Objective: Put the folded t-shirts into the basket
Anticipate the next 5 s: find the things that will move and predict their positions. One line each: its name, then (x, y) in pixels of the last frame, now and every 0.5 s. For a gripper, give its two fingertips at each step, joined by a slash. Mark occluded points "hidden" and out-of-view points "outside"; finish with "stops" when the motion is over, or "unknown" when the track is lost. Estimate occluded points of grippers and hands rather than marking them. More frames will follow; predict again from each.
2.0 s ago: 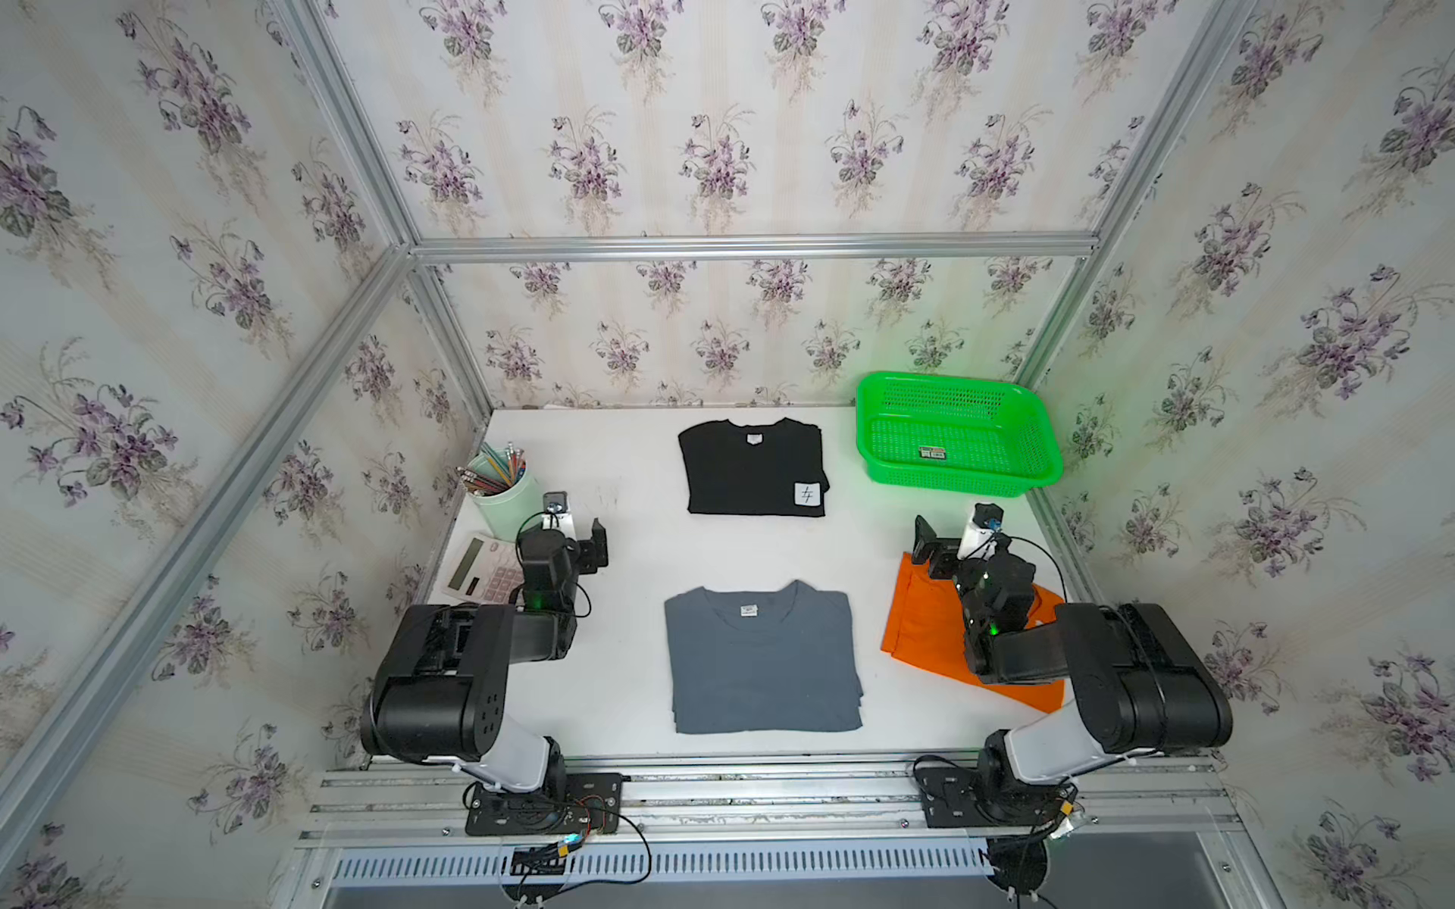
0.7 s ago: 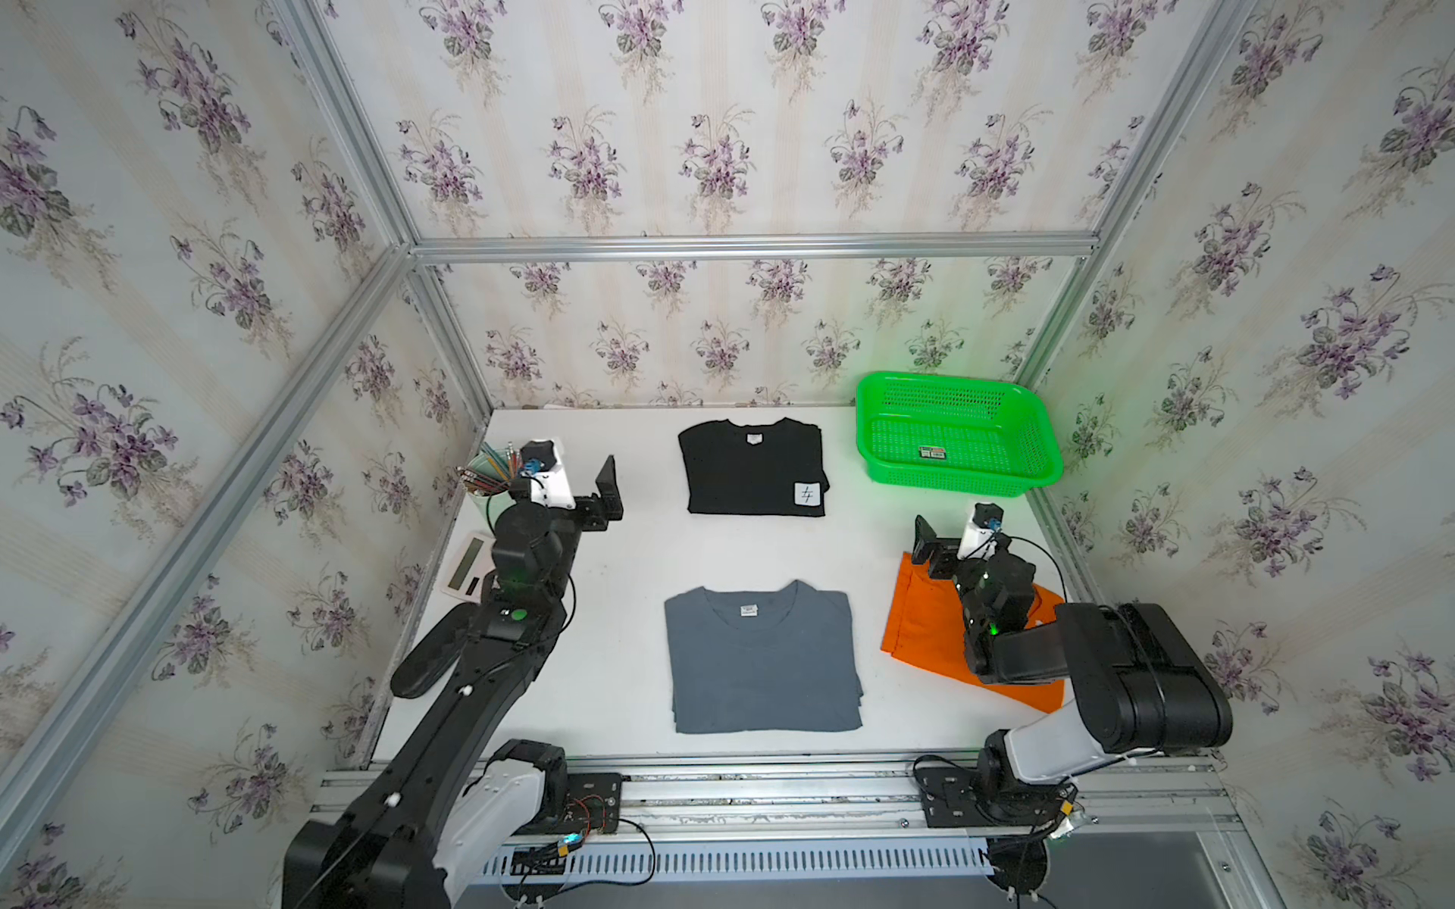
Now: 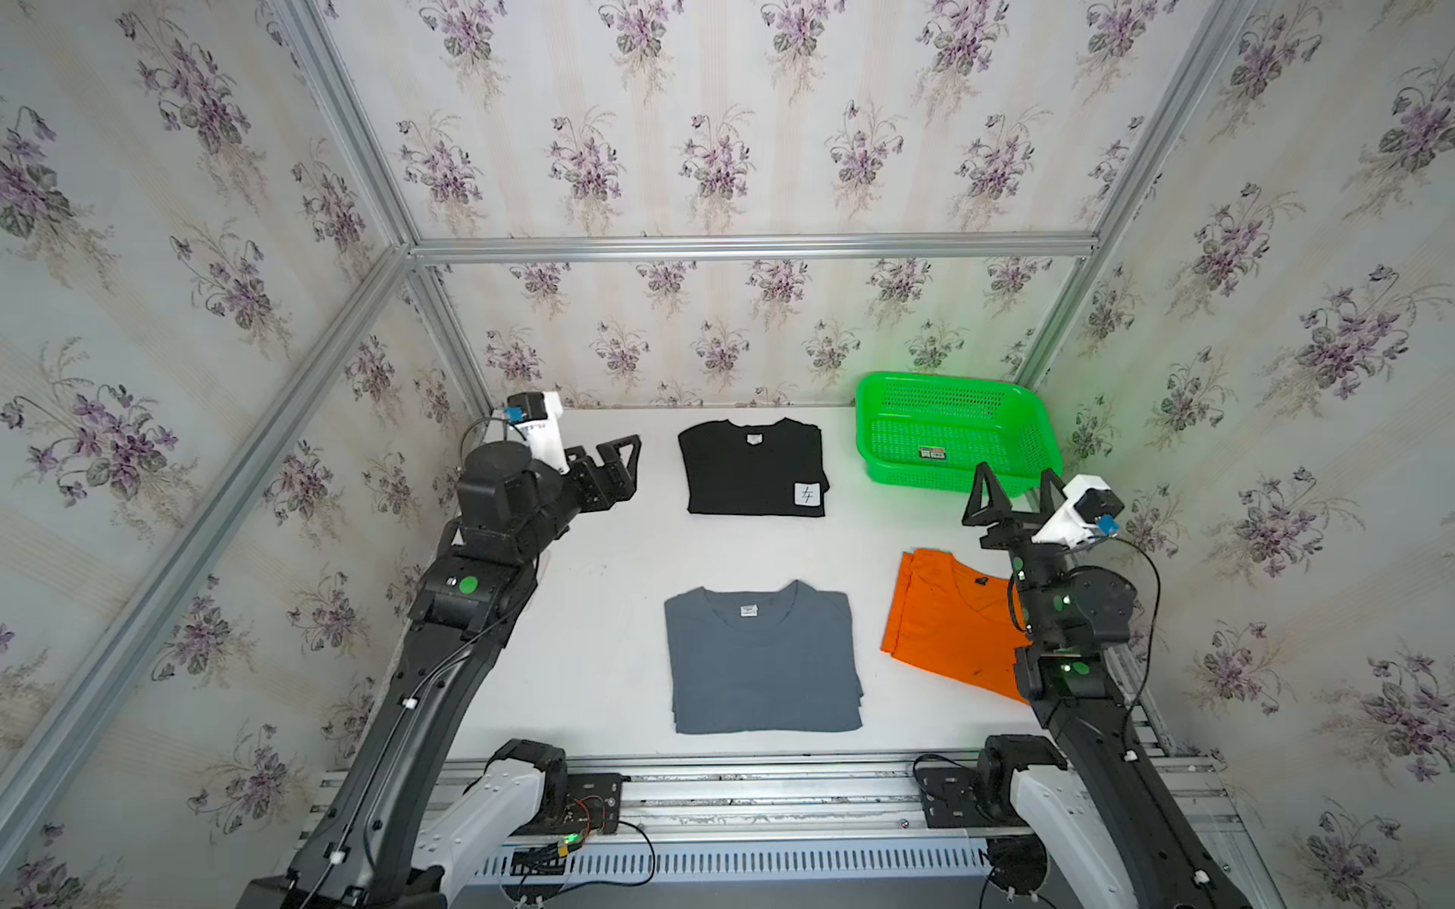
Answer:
grey folded t-shirt: (764, 659) (764, 659) (764, 659) (764, 659) (764, 659) (759, 659) (771, 650) (764, 646) (780, 584) (809, 482) (853, 436)
robot's left gripper: (586, 450)/(637, 441) (659, 500)/(709, 516) (642, 510)/(694, 525) (656, 518)/(706, 532) (652, 571)/(699, 569) (663, 642)/(699, 629) (697, 623)/(699, 622) (691, 609)/(694, 609) (709, 562)/(712, 562) (742, 471)/(743, 473) (781, 425)/(783, 427)
robot's right gripper: (980, 464)/(1042, 470) (915, 451)/(954, 467) (817, 479)/(857, 488) (821, 565)/(859, 570) (823, 627)/(850, 632) (809, 629)/(823, 633) (827, 599)/(849, 607) (821, 593)/(829, 599) (836, 542)/(837, 542) (878, 454)/(880, 452) (928, 399)/(931, 399)

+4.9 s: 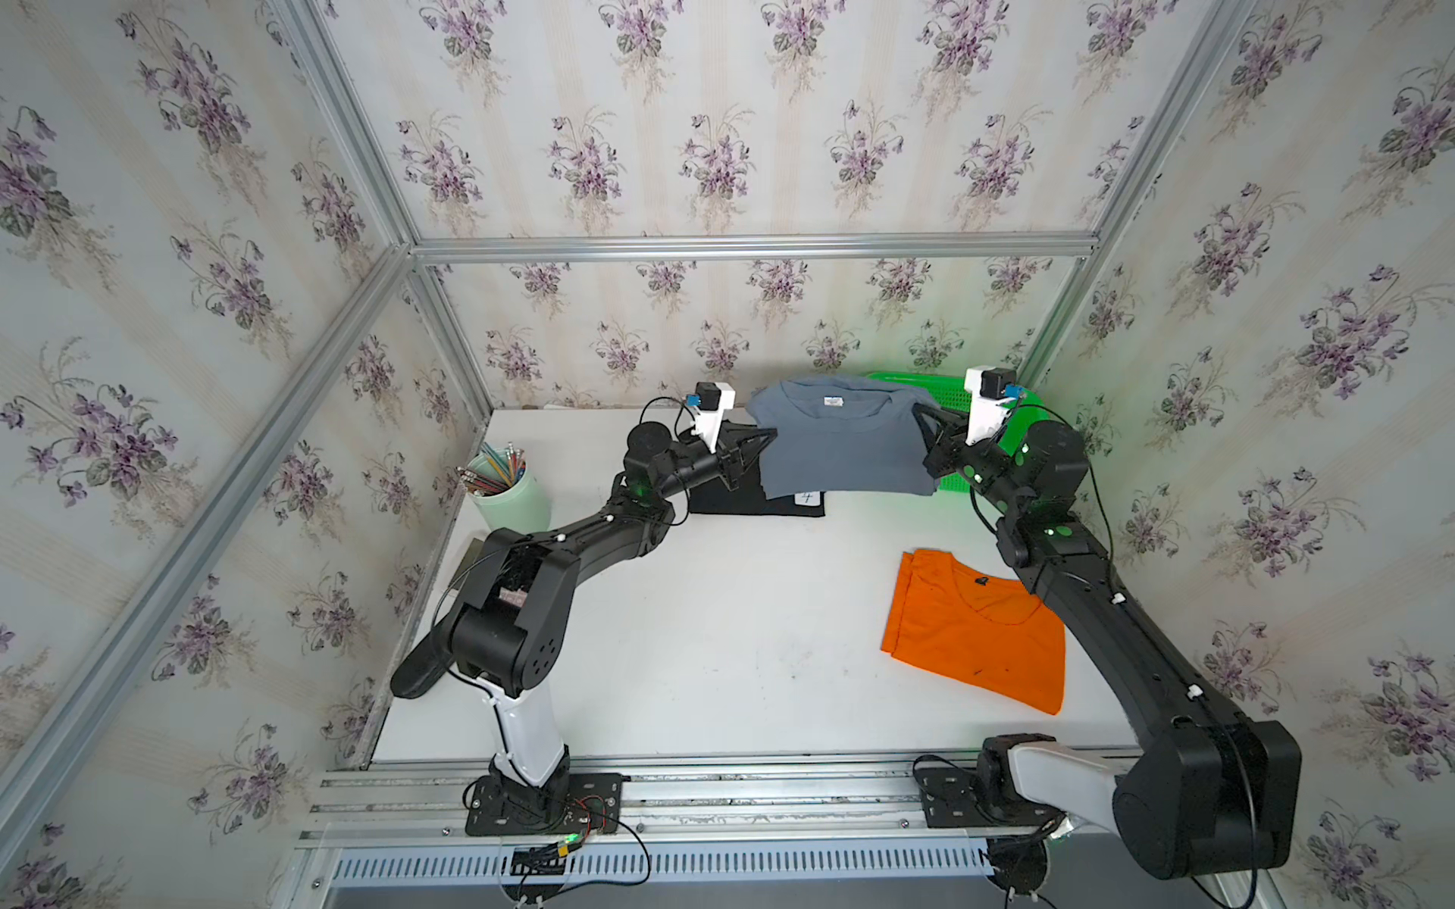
grey folded t-shirt: (846, 439) (883, 425) (922, 431) (924, 457) (899, 478) (873, 494) (898, 469) (923, 446) stops
green plastic basket: (955, 432) (955, 432) (955, 432) (955, 432) (938, 425) (923, 452) stops
robot's left gripper: (774, 431)/(776, 433) (829, 412)/(830, 414) (874, 411)/(876, 413) (875, 434)/(877, 435) (849, 450)/(851, 451) (807, 471)/(810, 472) (847, 443)/(849, 445) (874, 410)/(876, 411) (881, 406)/(883, 407) (869, 408)/(871, 409) (869, 407)/(872, 409)
robot's right gripper: (917, 405)/(921, 405) (953, 395)/(957, 395) (991, 390)/(995, 390) (972, 425)/(975, 425) (917, 449)/(920, 449) (872, 481)/(875, 481) (932, 438)/(935, 437) (990, 422)/(993, 423) (1002, 418)/(1005, 419) (1003, 418)/(1006, 419) (1004, 430)/(1007, 431)

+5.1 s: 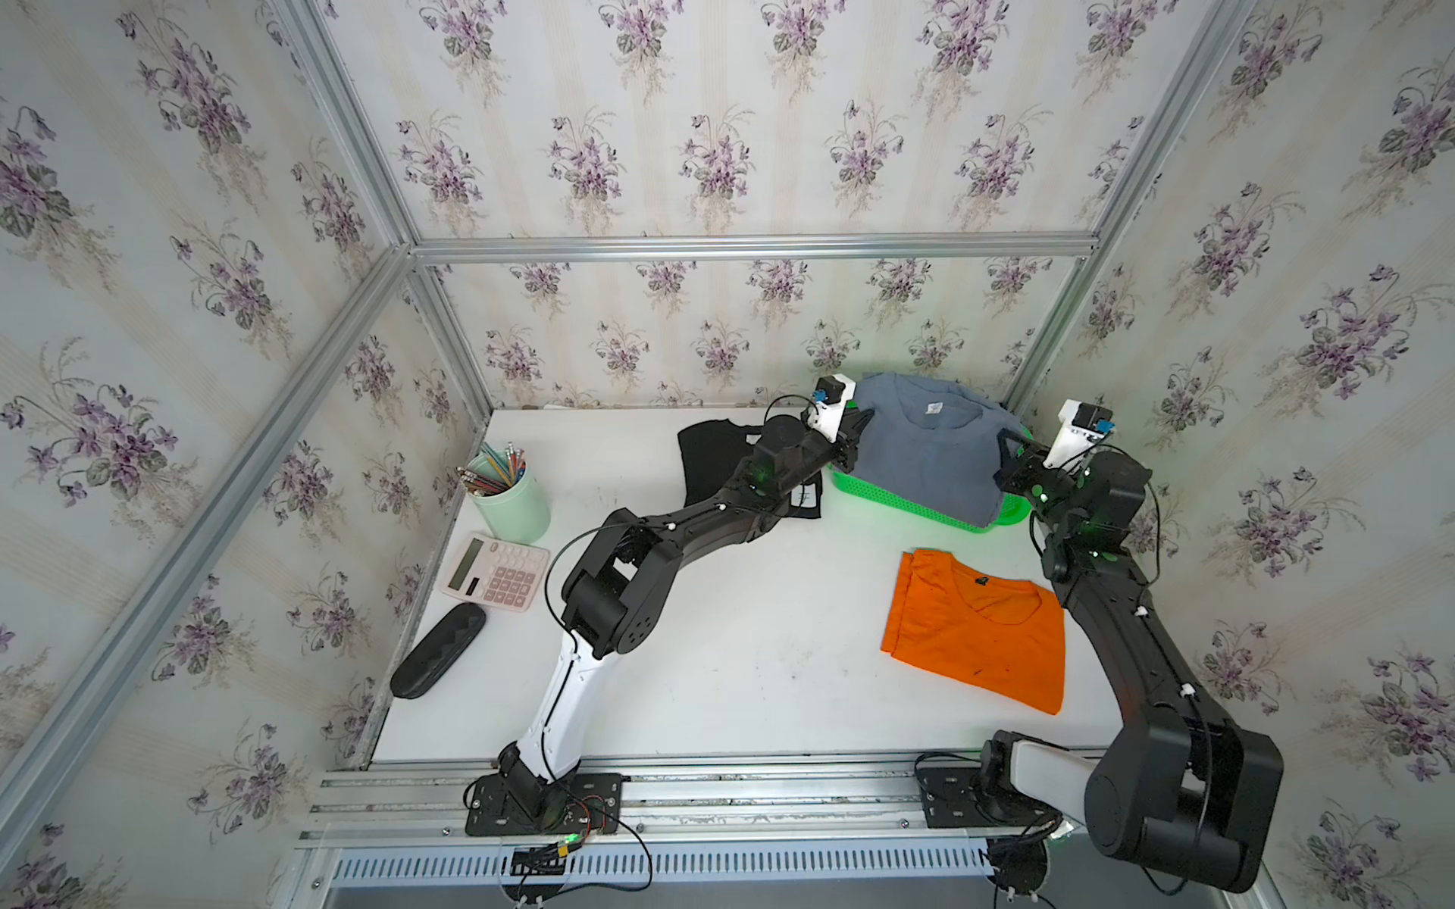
grey folded t-shirt: (934, 448) (921, 454) (925, 452) (932, 464) (934, 459) (932, 457) (931, 457) (930, 457) (930, 457) (925, 458) (888, 462)
black folded t-shirt: (753, 468) (753, 468) (753, 468) (753, 468) (753, 468) (753, 468) (753, 468) (749, 471) (740, 479) (712, 504) (682, 544)
green plastic basket: (930, 459) (930, 457) (930, 455) (928, 450) (928, 450) (930, 450) (930, 450) (930, 450) (930, 450) (922, 451) (884, 459)
robot's left gripper: (870, 408)/(872, 410) (861, 412)/(864, 413) (851, 408)/(873, 418) (822, 420)/(857, 435) (815, 428)/(848, 442) (810, 429)/(843, 441) (786, 418)/(825, 430) (707, 462)/(739, 462) (703, 499)/(720, 500) (656, 561)/(674, 558) (636, 632)/(660, 630)
robot's right gripper: (1003, 432)/(1006, 433) (998, 430)/(1001, 432) (997, 420)/(1000, 421) (985, 426)/(988, 427) (982, 428)/(985, 430) (989, 425)/(1001, 435) (980, 409)/(1002, 424) (892, 459)/(917, 466) (883, 445)/(908, 449) (861, 452)/(883, 454) (786, 465)/(803, 459)

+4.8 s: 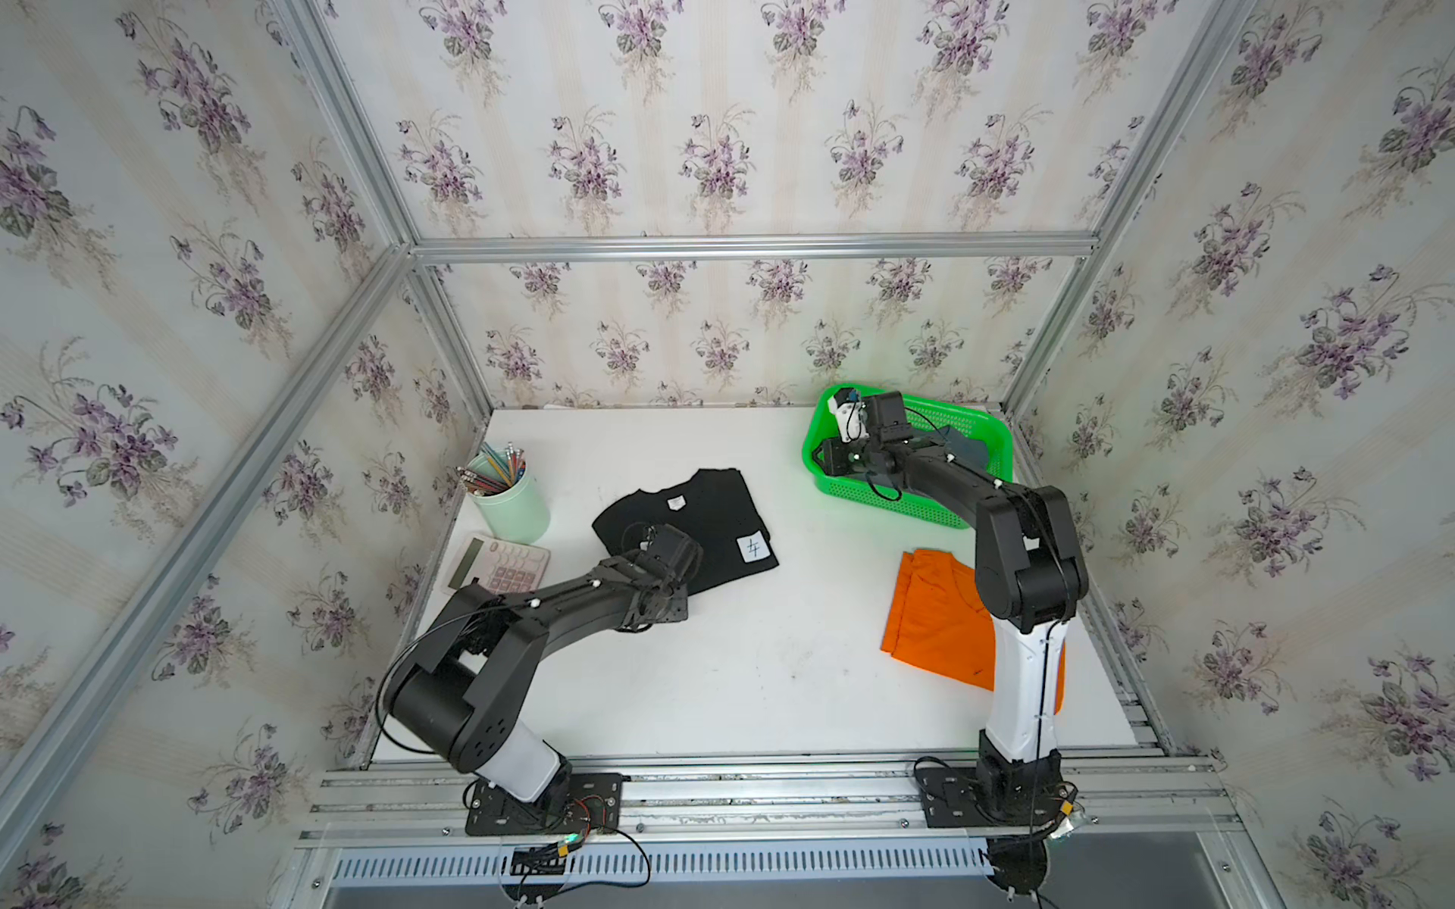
grey folded t-shirt: (914, 459) (837, 468) stops
black folded t-shirt: (687, 536) (673, 559) (671, 564) (676, 577) (702, 642) (722, 661) (730, 668) (728, 667) (730, 633) (758, 550) (800, 482)
green plastic basket: (907, 454) (837, 468) stops
robot's left gripper: (650, 608)/(670, 607) (611, 636)/(644, 631) (550, 610)/(591, 589) (538, 601)/(575, 575) (576, 607)/(612, 584) (598, 623)/(635, 605) (625, 644)/(661, 626) (661, 627)/(680, 617) (679, 602)/(682, 602) (690, 519)/(692, 520) (736, 434)/(739, 436)
robot's right gripper: (812, 455)/(830, 453) (740, 494)/(752, 483) (697, 552)/(708, 533) (700, 609)/(711, 594) (725, 685)/(741, 674) (750, 627)/(772, 626) (783, 604)/(808, 603) (775, 605)/(782, 605) (779, 596)/(780, 595) (802, 499)/(803, 497) (880, 436)/(881, 435)

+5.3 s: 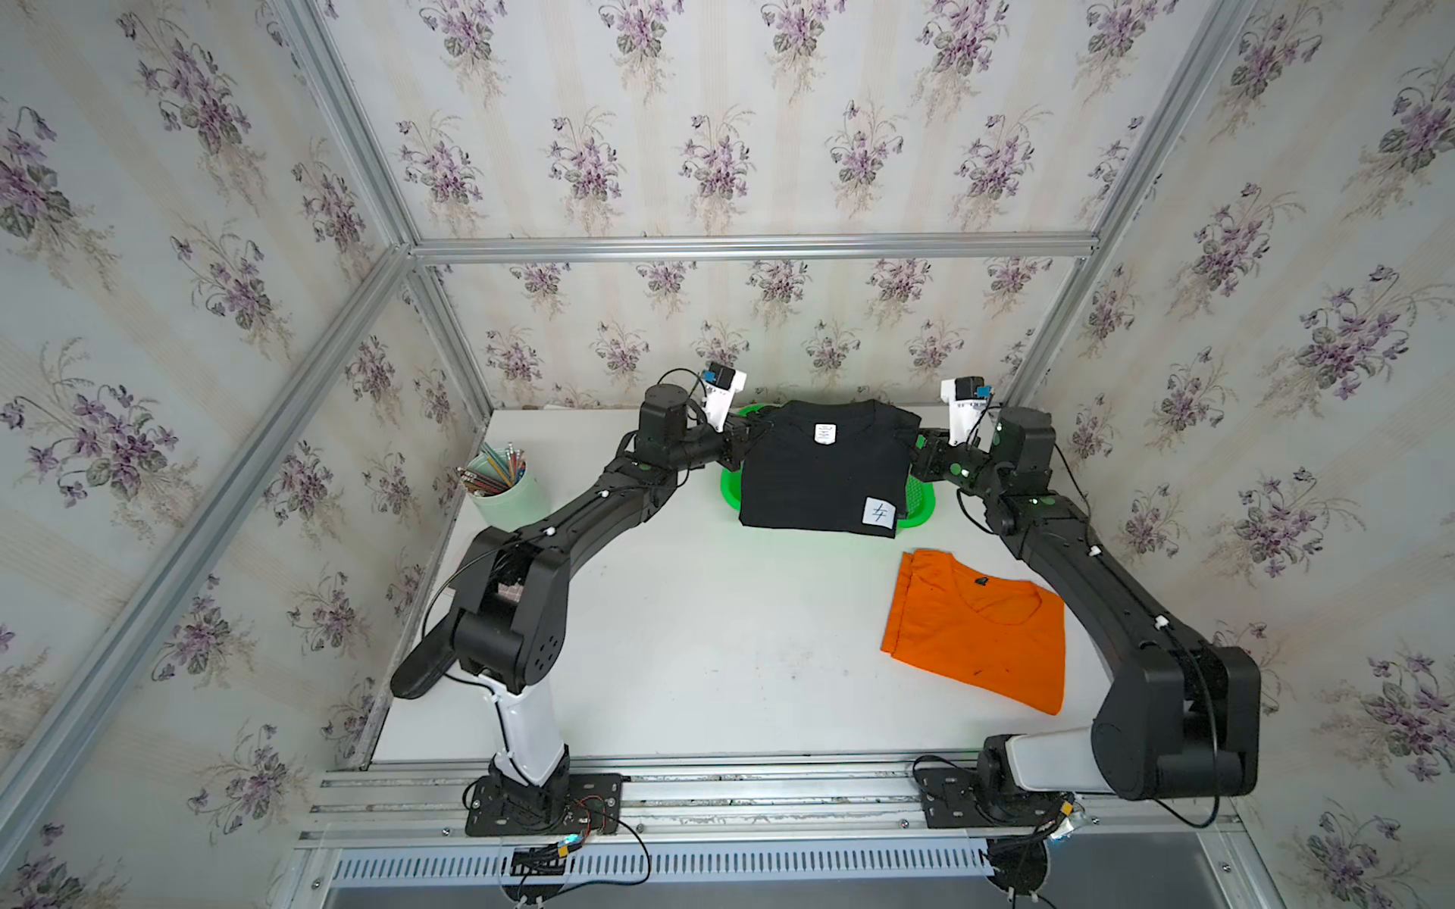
orange folded t-shirt: (975, 627) (975, 627) (975, 627) (975, 627) (975, 627) (975, 627) (922, 634) (844, 647) stops
robot's left gripper: (766, 424)/(768, 425) (786, 410)/(788, 411) (782, 426)/(784, 427) (760, 423)/(787, 424) (739, 386)/(773, 390) (730, 435)/(764, 450) (706, 448)/(754, 460) (681, 560)/(719, 561) (736, 621)/(766, 620) (734, 626)/(764, 627) (756, 638)/(758, 639)
robot's right gripper: (897, 431)/(899, 431) (898, 422)/(900, 422) (888, 436)/(890, 437) (881, 428)/(894, 433) (935, 413)/(953, 424) (929, 558)/(944, 571) (847, 610)/(858, 615) (759, 667)/(774, 669) (800, 560)/(826, 558) (867, 544)/(903, 552) (865, 544)/(906, 554)

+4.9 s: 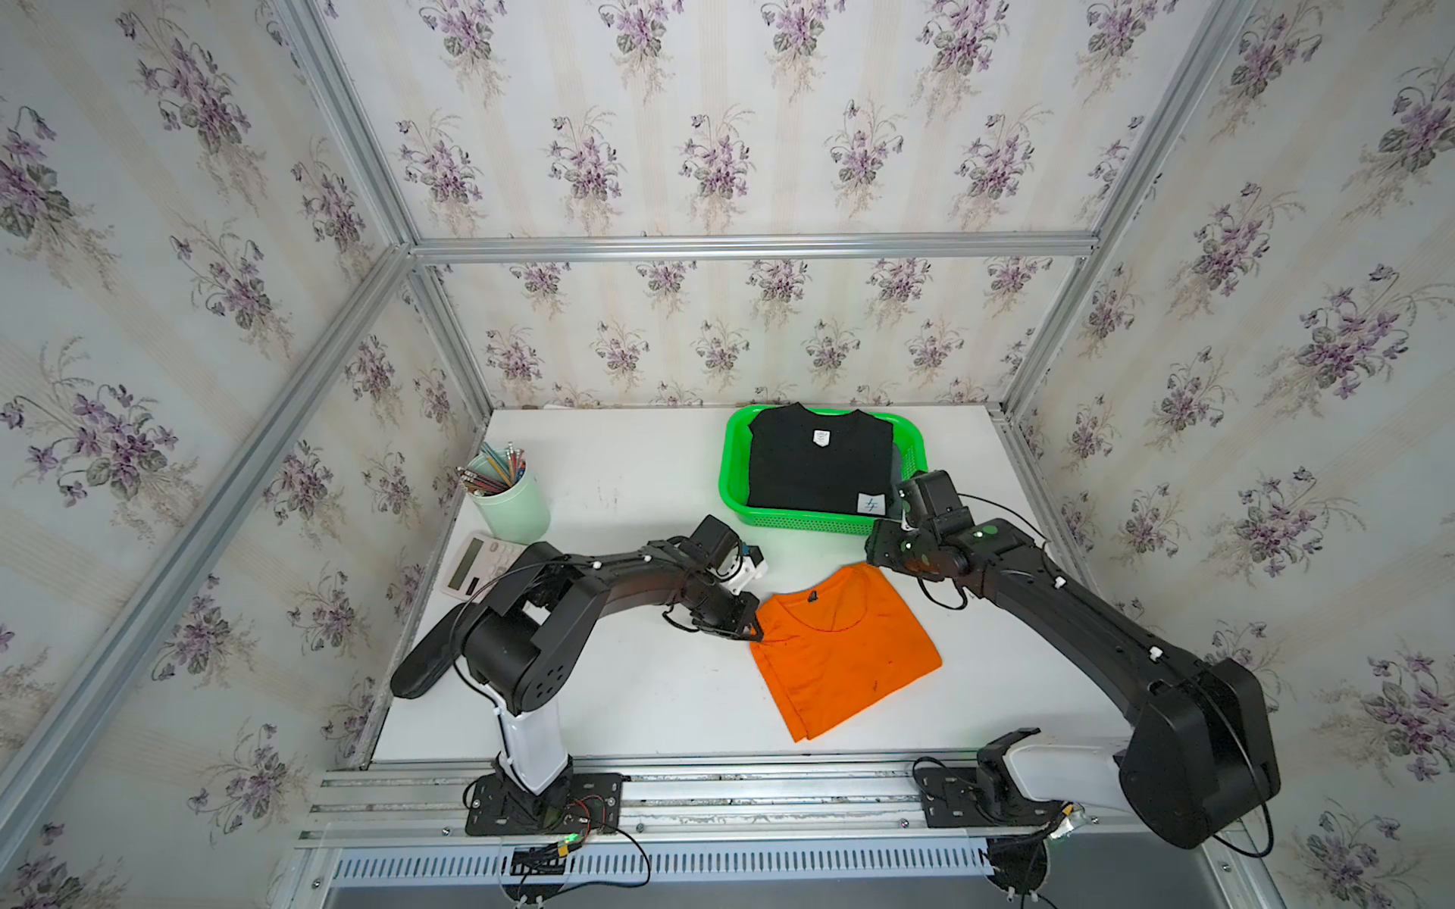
orange folded t-shirt: (841, 650) (827, 664) (827, 664) (824, 666) (813, 662) (800, 642) (801, 587) (819, 514) (831, 485) (826, 481) (821, 479)
robot's left gripper: (759, 638)/(761, 639) (760, 650)/(762, 653) (768, 646)/(769, 650) (766, 645)/(767, 649) (763, 639)/(764, 642) (757, 622)/(759, 626) (775, 561)/(777, 565) (775, 466)/(777, 469) (781, 432)/(783, 434) (779, 442)/(781, 444) (777, 427)/(779, 428)
robot's right gripper: (867, 545)/(903, 554) (826, 557)/(866, 567) (796, 567)/(836, 576) (801, 566)/(837, 568) (808, 578)/(815, 578) (823, 559)/(826, 560) (851, 502)/(854, 505) (898, 460)/(901, 463) (901, 436)/(903, 439) (890, 446)/(892, 449) (886, 439)/(890, 445)

